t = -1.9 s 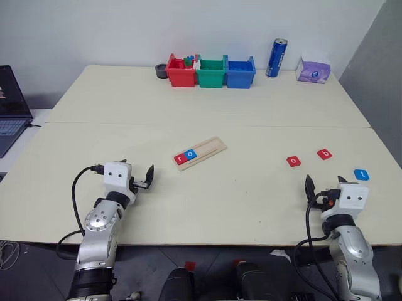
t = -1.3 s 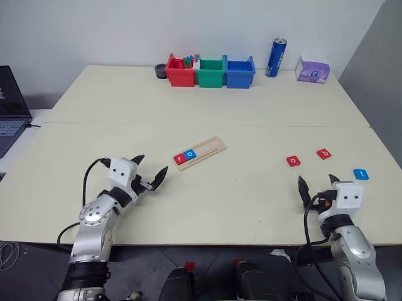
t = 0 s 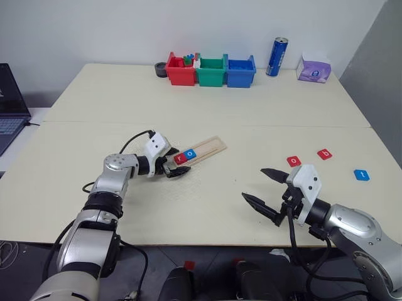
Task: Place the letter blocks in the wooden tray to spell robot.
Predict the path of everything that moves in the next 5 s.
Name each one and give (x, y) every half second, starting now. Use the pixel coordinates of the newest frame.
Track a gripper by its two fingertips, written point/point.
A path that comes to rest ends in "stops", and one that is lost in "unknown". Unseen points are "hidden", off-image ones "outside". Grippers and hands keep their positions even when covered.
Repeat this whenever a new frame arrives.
wooden tray: (200, 154) (201, 154) (203, 156) (215, 173) (227, 187) (229, 191) stops
red letter r block: (180, 159) (182, 159) (184, 161) (195, 173) (203, 184) (205, 189) stops
blue letter o block: (190, 154) (192, 155) (195, 156) (206, 171) (217, 184) (218, 189) stops
red letter b block: (324, 154) (324, 154) (324, 154) (326, 155) (327, 156) (327, 156) (327, 156) (325, 155) (324, 154) (321, 163) (318, 174)
left gripper: (180, 150)/(191, 168) (181, 152)/(192, 169) (183, 154)/(192, 170) (196, 165)/(200, 185) (207, 176)/(207, 198) (209, 180)/(208, 206) (196, 174)/(197, 199) (189, 162)/(195, 188) (187, 171)/(193, 196) (182, 178)/(188, 204) (176, 184)/(182, 211)
right gripper: (242, 193)/(261, 170) (240, 193)/(258, 170) (239, 195)/(258, 171) (253, 207)/(269, 181) (264, 216)/(279, 189) (262, 218)/(276, 190) (269, 208)/(285, 185) (299, 173)/(325, 163) (316, 151)/(342, 148) (315, 161)/(336, 157) (312, 177)/(325, 172)

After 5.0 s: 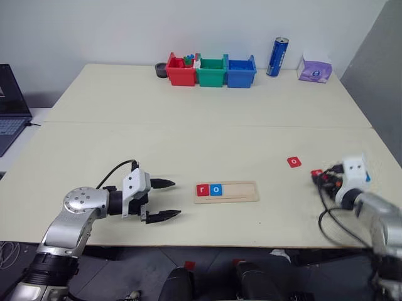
red letter b block: (318, 174) (293, 191) (290, 193) (290, 193) (291, 193) (278, 193) (240, 186) (233, 187) (231, 186) stops
left gripper: (176, 184)/(182, 211) (182, 183)/(186, 211) (185, 181)/(190, 210) (189, 180)/(194, 208) (187, 182)/(192, 210) (176, 182)/(181, 209) (176, 177)/(182, 203) (179, 175)/(185, 203) stops
right gripper: (312, 177)/(325, 172) (288, 196)/(300, 188) (283, 184)/(305, 179) (283, 193)/(298, 179) (283, 200)/(290, 184) (271, 199)/(274, 186) (234, 193)/(236, 180) (227, 194)/(229, 181) (225, 193)/(227, 179) (226, 186)/(228, 177) (228, 180)/(229, 174)

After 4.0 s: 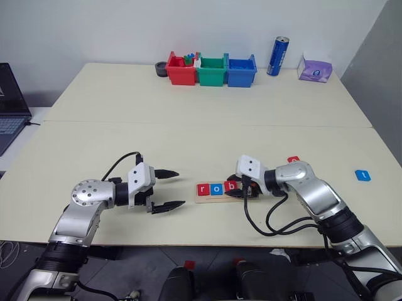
red letter o block: (294, 161) (294, 161) (294, 161) (294, 161) (294, 161) (294, 161) (294, 161) (294, 161) (293, 161) (295, 165) (300, 175)
right gripper: (225, 193)/(227, 179) (226, 186)/(228, 177) (228, 180)/(229, 174) (229, 175)/(231, 173) (227, 179)/(229, 177) (233, 185)/(235, 182) (233, 189)/(234, 187) (231, 188)/(233, 186) (266, 170)/(280, 165) (283, 167)/(299, 160) (290, 177)/(303, 169)

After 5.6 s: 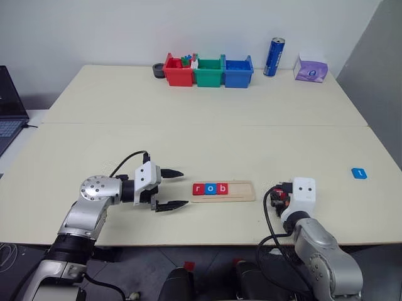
red letter o block: (279, 194) (280, 194) (280, 194) (276, 193) (258, 188) (243, 186) (239, 188) stops
right gripper: (272, 197)/(285, 189) (274, 170)/(301, 171) (272, 190)/(287, 177) (267, 204)/(275, 182) (254, 196)/(257, 180) (241, 193)/(243, 179) (237, 194)/(239, 181) (236, 198)/(238, 179) (237, 197)/(242, 174) (237, 198)/(241, 189) (236, 198)/(238, 196)

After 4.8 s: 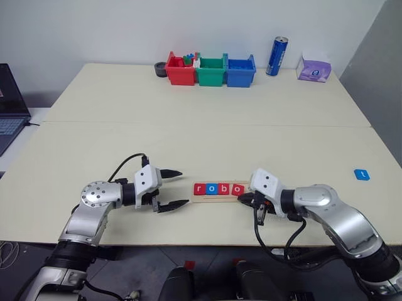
right gripper: (237, 199)/(239, 197) (235, 197)/(237, 194) (235, 195)/(237, 193) (241, 192)/(243, 190) (247, 178)/(249, 176) (249, 170)/(251, 168) (247, 178)/(249, 176) (249, 175)/(251, 173) (246, 184)/(248, 182) (242, 195)/(244, 193) (240, 191)/(242, 189)

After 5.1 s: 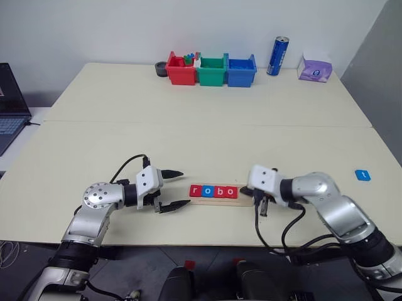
blue letter t block: (362, 175) (362, 175) (361, 174) (362, 175) (318, 180) (294, 185) (285, 188) (285, 188) (285, 188) (282, 188) (265, 191)
left gripper: (184, 174)/(191, 201) (188, 172)/(195, 199) (193, 170)/(200, 197) (188, 172)/(195, 199) (178, 173)/(184, 200) (175, 176)/(180, 202) (175, 178)/(180, 204) (177, 178)/(182, 204) (183, 175)/(188, 202) (187, 173)/(193, 200) (187, 172)/(193, 200)
right gripper: (239, 191)/(241, 189) (309, 161)/(333, 157) (343, 164)/(371, 163) (350, 173)/(368, 171) (308, 182)/(325, 177) (283, 182)/(303, 177) (276, 173)/(300, 163) (280, 194)/(291, 173) (280, 199)/(285, 179) (279, 195)/(282, 182) (263, 198)/(266, 184)

